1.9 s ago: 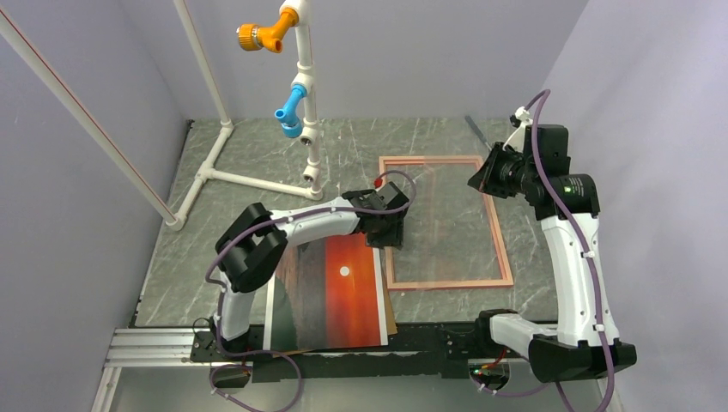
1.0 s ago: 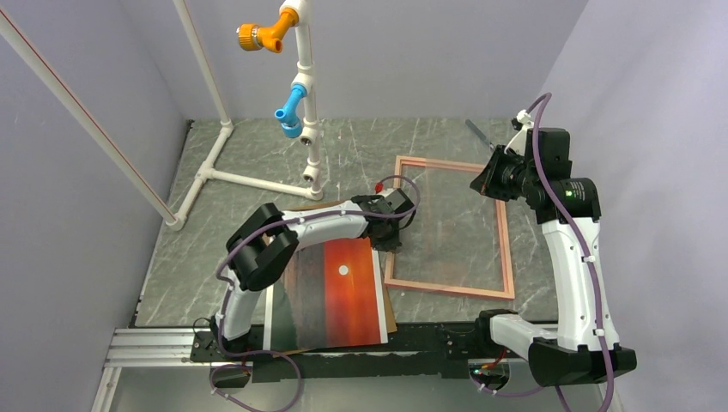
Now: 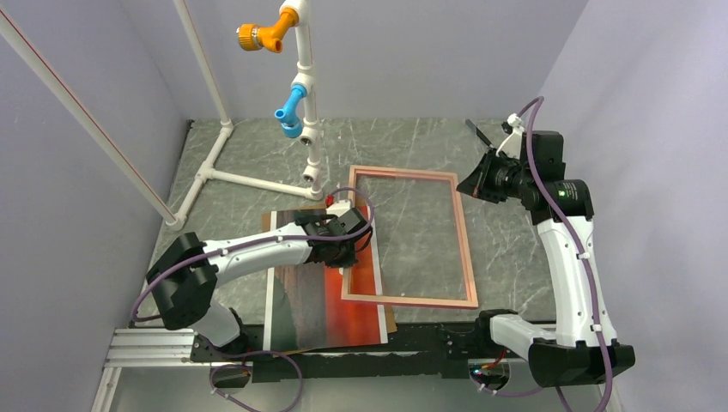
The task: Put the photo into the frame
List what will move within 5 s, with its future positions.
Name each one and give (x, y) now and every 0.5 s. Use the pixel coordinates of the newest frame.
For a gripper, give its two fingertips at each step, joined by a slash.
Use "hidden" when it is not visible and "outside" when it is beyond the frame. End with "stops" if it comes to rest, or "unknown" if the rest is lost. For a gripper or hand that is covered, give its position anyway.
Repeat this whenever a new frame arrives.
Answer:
clear glazing sheet: (429, 209) (427, 210) (418, 210) (409, 212) (402, 216) (404, 222) stops
robot's left gripper: (348, 262)/(348, 262) (338, 267)/(365, 265) (341, 260)/(366, 257) (321, 266)/(342, 259) (318, 263)/(338, 259) (331, 261)/(348, 258) (338, 264)/(348, 263) stops
robot's right gripper: (459, 187)/(459, 187) (457, 186)/(457, 186) (445, 185)/(446, 185) (423, 179)/(424, 179) (420, 187)/(420, 187) (441, 194)/(441, 194) (439, 203)/(439, 203) (437, 207)/(437, 207) (434, 204)/(434, 204) (433, 203)/(433, 203) (431, 198)/(432, 198)

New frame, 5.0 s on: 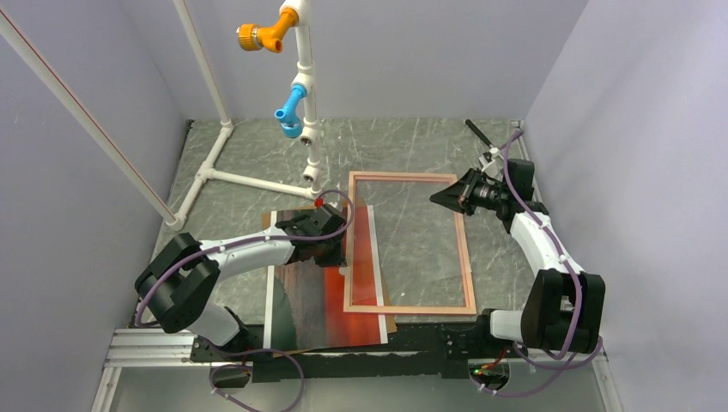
robot's right gripper: (431, 197)/(432, 197) (431, 198)/(431, 198) (430, 202)/(430, 202) (429, 204)/(429, 204) (430, 208)/(430, 208) (431, 211)/(431, 211) (424, 213)/(429, 217) (417, 214)/(433, 224) (415, 217)/(437, 227) (417, 223)/(442, 232) (419, 225)/(446, 233)

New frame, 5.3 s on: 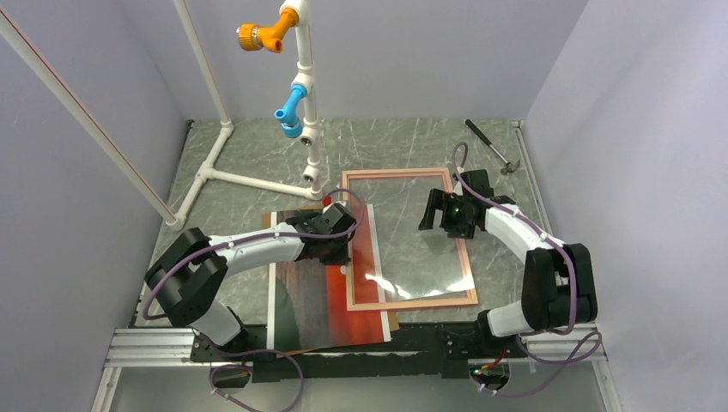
wooden picture frame: (405, 237) (405, 237) (405, 237) (405, 237) (407, 237) (408, 238) (414, 238) (429, 237) (450, 233) stops
clear glazing sheet: (405, 234) (405, 236) (405, 237) (405, 237) (407, 237) (408, 238) (414, 238) (429, 237) (450, 233) stops
robot's left gripper: (345, 263)/(346, 263) (345, 263)/(346, 263) (345, 263)/(346, 263) (343, 263)/(347, 263) (336, 264)/(354, 262) (348, 263)/(354, 262) (354, 258)/(357, 258) (372, 258)/(375, 257) (394, 255)/(397, 254) (396, 257)/(399, 257) (388, 258)/(413, 254)
robot's right gripper: (420, 227)/(447, 234) (425, 228)/(453, 234) (430, 228)/(460, 235) (432, 226)/(462, 233) (431, 223)/(461, 230) stops

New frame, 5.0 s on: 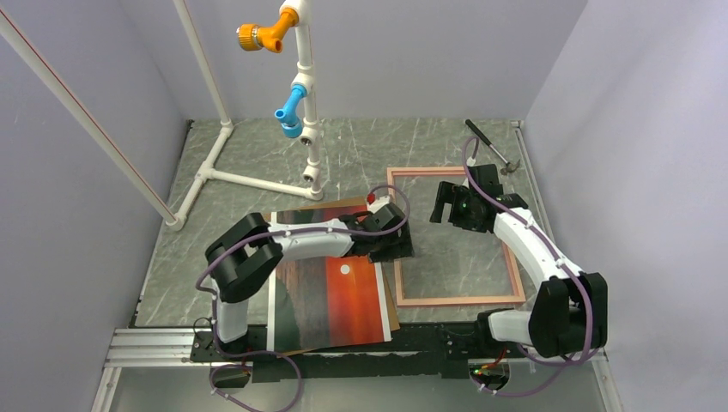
sunset photo: (326, 275) (326, 275) (326, 275) (326, 275) (325, 275) (324, 274) (325, 272) (326, 272) (325, 272) (324, 272) (302, 256)
robot's left gripper: (388, 258)/(413, 254) (385, 248)/(409, 244) (329, 237)/(354, 230) (267, 279)/(297, 265) (262, 304)/(291, 291) (268, 302)/(295, 291) (274, 288)/(300, 277) (276, 283)/(300, 272) (279, 294)/(300, 284) (287, 291)/(287, 291) (265, 260)/(265, 260)
robot's right gripper: (432, 219)/(462, 226) (425, 217)/(454, 224) (384, 236)/(410, 239) (362, 263)/(386, 265) (350, 277)/(375, 279) (343, 275)/(367, 278) (342, 275)/(365, 278) (340, 275)/(364, 278) (340, 275)/(364, 278) (340, 275)/(364, 277) (347, 255)/(373, 255)

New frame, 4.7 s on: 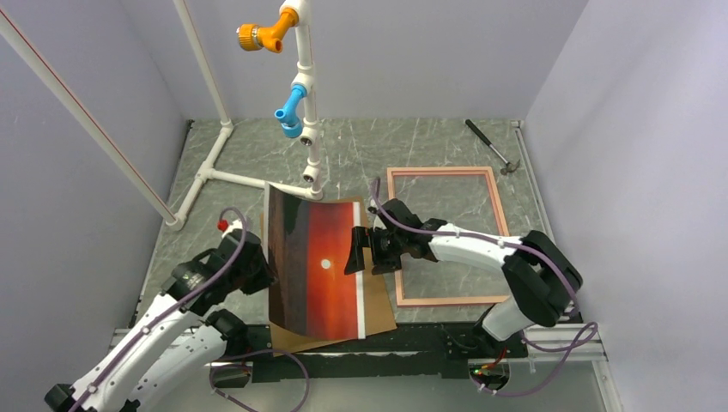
sunset photo: (314, 266) (291, 246) (331, 257) (356, 245) (367, 234) (365, 223) (346, 211) (347, 218) (350, 231) (351, 242) (351, 242)
robot's left gripper: (277, 278)/(277, 278) (272, 247)/(272, 247) (337, 262)/(337, 262) (375, 264)/(375, 264) (369, 244)/(369, 244) (345, 232)/(345, 232) (316, 213)/(316, 213) (356, 224)/(356, 224) (384, 238)/(388, 240) (378, 242)/(399, 254) (361, 253)/(387, 263)
robot's right gripper: (345, 272)/(371, 272) (360, 237)/(385, 240) (388, 226)/(407, 233) (394, 224)/(408, 234) (418, 217)/(434, 231) (418, 219)/(434, 232) (416, 222)/(431, 235) (412, 220)/(424, 234) (410, 208)/(418, 223) (408, 222)/(420, 239) (407, 244)/(420, 259)

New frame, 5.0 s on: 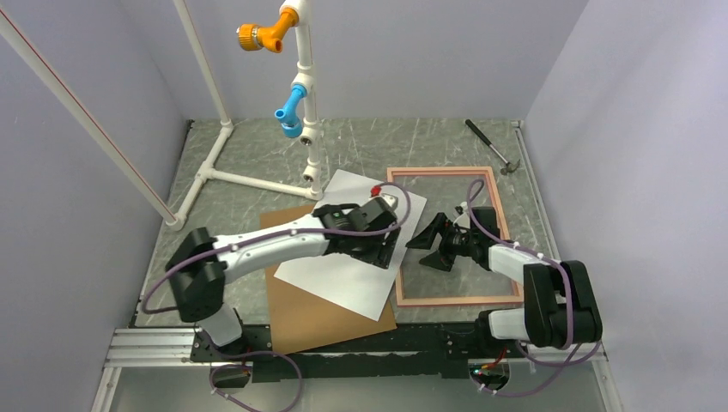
wooden picture frame: (452, 234) (452, 234) (451, 234) (450, 234) (450, 234) (449, 234) (449, 234) (449, 234) (451, 233) (448, 226) (433, 213)
sunset photo: (351, 242) (351, 242) (362, 236) (381, 223) (400, 211) (435, 189) (475, 173) (495, 179) (491, 192) (481, 195) (470, 191)
clear glazing sheet: (452, 234) (452, 234) (451, 234) (450, 234) (450, 234) (449, 234) (449, 234) (449, 234) (451, 233) (448, 226) (433, 213)
robot's left gripper: (362, 254)/(387, 263) (344, 240)/(366, 244) (335, 230)/(355, 235) (330, 244)/(351, 248) (324, 251)/(347, 256) (322, 256)/(346, 262) (365, 245)/(387, 252) (387, 250)/(405, 252) (395, 259)/(399, 259) (391, 245)/(394, 245) (375, 240)/(378, 240)
robot's right gripper: (407, 244)/(420, 260) (398, 244)/(405, 254) (396, 250)/(396, 250) (402, 227)/(402, 227) (428, 210)/(429, 210) (458, 202)/(459, 202) (490, 182)/(490, 182) (502, 183)/(502, 183) (500, 184)/(500, 184) (490, 185)/(490, 185) (478, 185)/(479, 185)

